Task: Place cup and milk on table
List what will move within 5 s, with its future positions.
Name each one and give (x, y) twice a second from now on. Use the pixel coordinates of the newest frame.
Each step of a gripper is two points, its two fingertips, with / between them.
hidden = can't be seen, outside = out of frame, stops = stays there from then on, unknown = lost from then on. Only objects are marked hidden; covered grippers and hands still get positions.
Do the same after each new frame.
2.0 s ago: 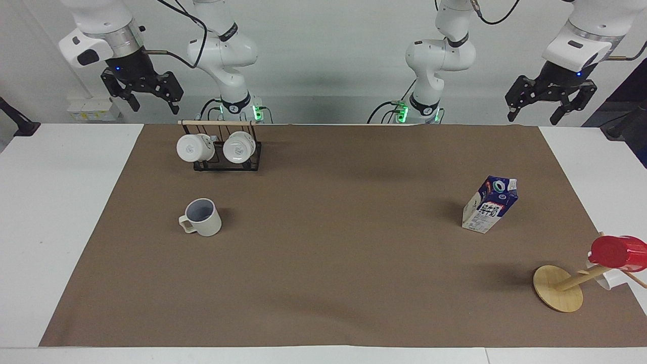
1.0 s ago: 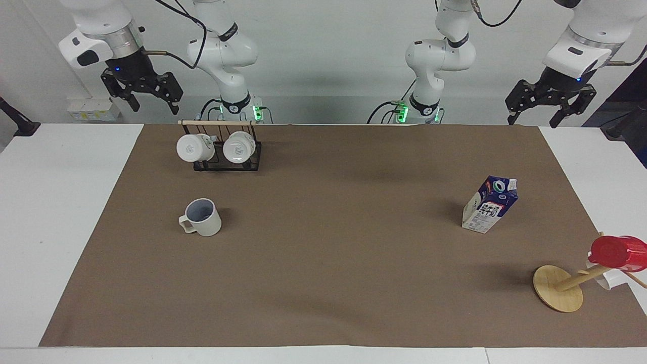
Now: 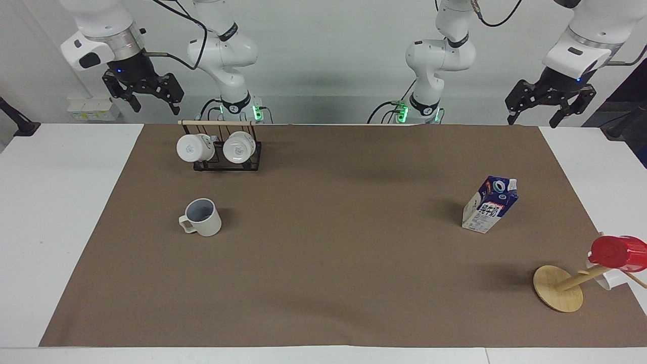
white mug with dark interior: (202, 217) (202, 217) (202, 217) (202, 217) (202, 217) (202, 217) (202, 217) (203, 217) (208, 215) (227, 208) (279, 194)
robot's right gripper: (139, 109)/(175, 112) (139, 110)/(176, 112) (138, 114)/(175, 117) (154, 147)/(190, 148) (187, 205)/(220, 205) (195, 212)/(225, 211) (198, 215)/(228, 215) (208, 217)/(224, 217) (218, 217)/(219, 217) (240, 205)/(241, 205) (293, 192)/(295, 192)

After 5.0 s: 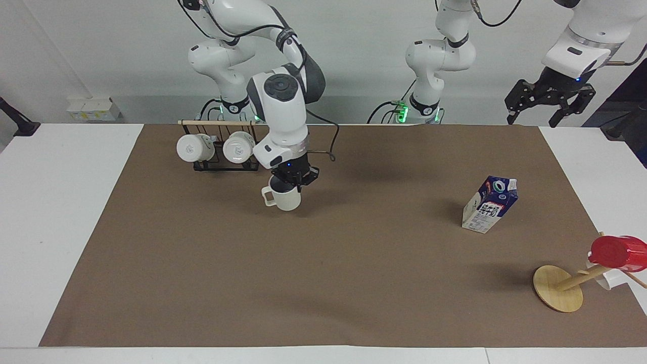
white mug with dark interior: (283, 193) (307, 195) (323, 197) (330, 197) stops
robot's left gripper: (513, 122)/(552, 124) (513, 122)/(552, 124) (513, 122)/(552, 124) (513, 121)/(552, 124) (514, 122)/(553, 124) (514, 122)/(553, 124) (518, 122)/(557, 124) (514, 141)/(552, 144) (502, 167)/(537, 171) (497, 187)/(531, 191) (489, 190)/(523, 195)
robot's right gripper: (297, 191)/(299, 191) (321, 191)/(322, 191) (336, 193)/(337, 193) (344, 193)/(345, 193) (341, 194)/(342, 194) (341, 194)/(343, 194) (332, 194)/(352, 191) (306, 180)/(336, 177) (257, 163)/(289, 164) (204, 144)/(237, 147) (172, 143)/(205, 146)

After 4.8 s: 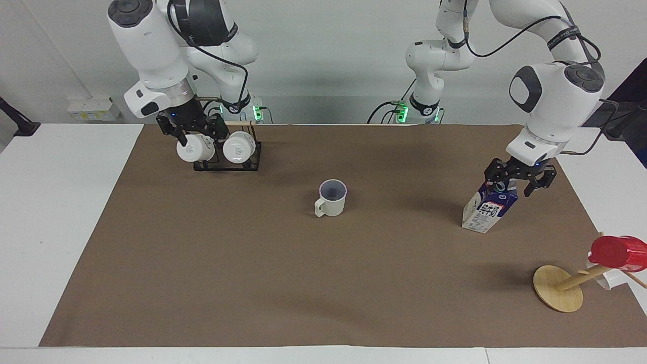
blue and white milk carton: (490, 204) (490, 204) (490, 205) (469, 203) (426, 196) (385, 190) (369, 190) stops
robot's left gripper: (492, 190)/(526, 194) (488, 190)/(521, 195) (494, 194)/(511, 196) (479, 188)/(495, 190) (418, 181)/(433, 182) (383, 174)/(397, 175) (366, 179)/(380, 179) (365, 180)/(387, 180) (375, 168)/(407, 168) (426, 150)/(459, 152) (481, 125)/(518, 130)
robot's right gripper: (185, 144)/(218, 147) (154, 142)/(187, 145) (146, 136)/(180, 139) (136, 111)/(172, 114) stops

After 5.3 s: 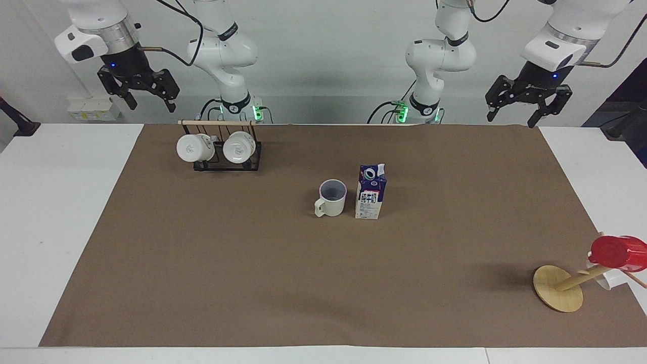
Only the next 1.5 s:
robot's left gripper: (493, 119)/(530, 125) (504, 122)/(542, 126) stops

